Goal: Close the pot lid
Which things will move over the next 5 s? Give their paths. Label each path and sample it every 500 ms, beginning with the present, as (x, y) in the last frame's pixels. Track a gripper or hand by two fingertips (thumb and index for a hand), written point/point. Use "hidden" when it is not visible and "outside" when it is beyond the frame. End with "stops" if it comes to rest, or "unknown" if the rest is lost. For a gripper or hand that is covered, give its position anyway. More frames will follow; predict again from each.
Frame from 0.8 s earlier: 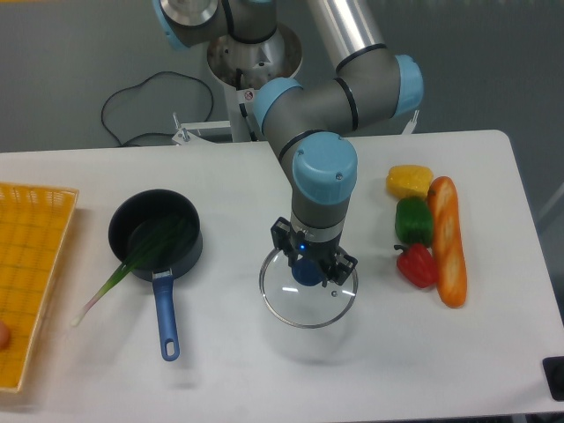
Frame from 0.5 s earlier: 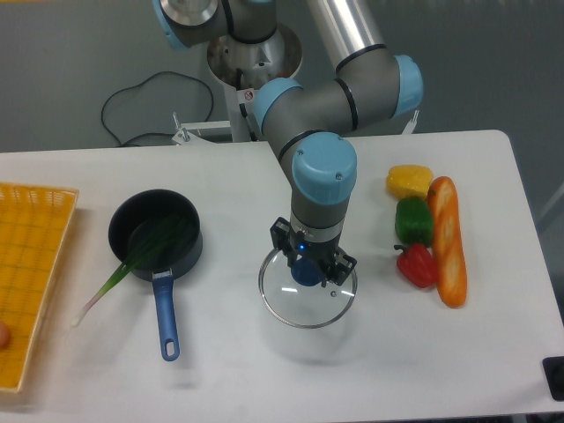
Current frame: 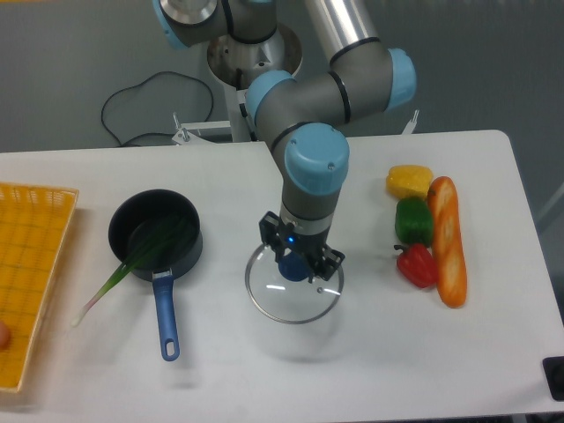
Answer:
glass lid with blue knob: (293, 282) (256, 258) (216, 236) (183, 226) (168, 223) (159, 222) (153, 222) (150, 225) stops
gripper: (309, 276)/(291, 265) (273, 254)/(256, 243) (226, 227)/(209, 217) (186, 216)/(170, 207) (176, 215)/(161, 206) (162, 217)/(148, 207) (157, 217)/(144, 206) (152, 221)/(138, 210) stops

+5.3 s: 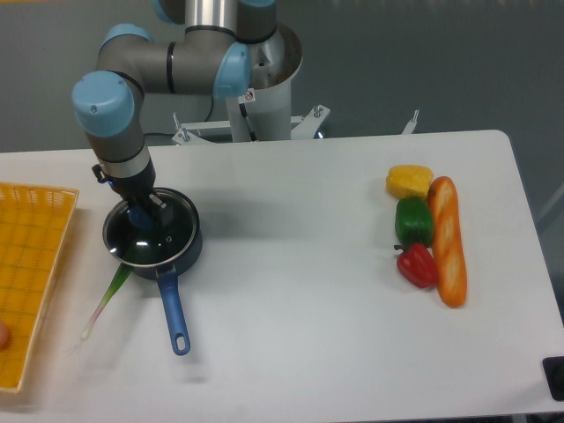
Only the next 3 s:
glass lid with blue knob: (150, 227) (150, 231) (150, 232) (150, 232) (149, 236) (148, 253) (144, 274)
dark pot with blue handle: (158, 241) (158, 241) (158, 241) (158, 241) (157, 245) (153, 263) (147, 284)
green onion: (124, 271) (123, 275) (123, 276) (123, 276) (120, 277) (109, 282) (99, 294)
hand on the left: outside outside outside outside (164, 333)/(186, 342) (137, 350)/(147, 345) (96, 383)/(86, 366)
hand on the right: outside outside outside outside outside (318, 367)/(339, 352) (414, 312)/(446, 290)
gripper: (159, 225)/(138, 208) (164, 227)/(134, 205) (168, 228)/(133, 204) (199, 220)/(159, 201) (302, 204)/(259, 184) (411, 194)/(369, 167) (473, 201)/(435, 168)

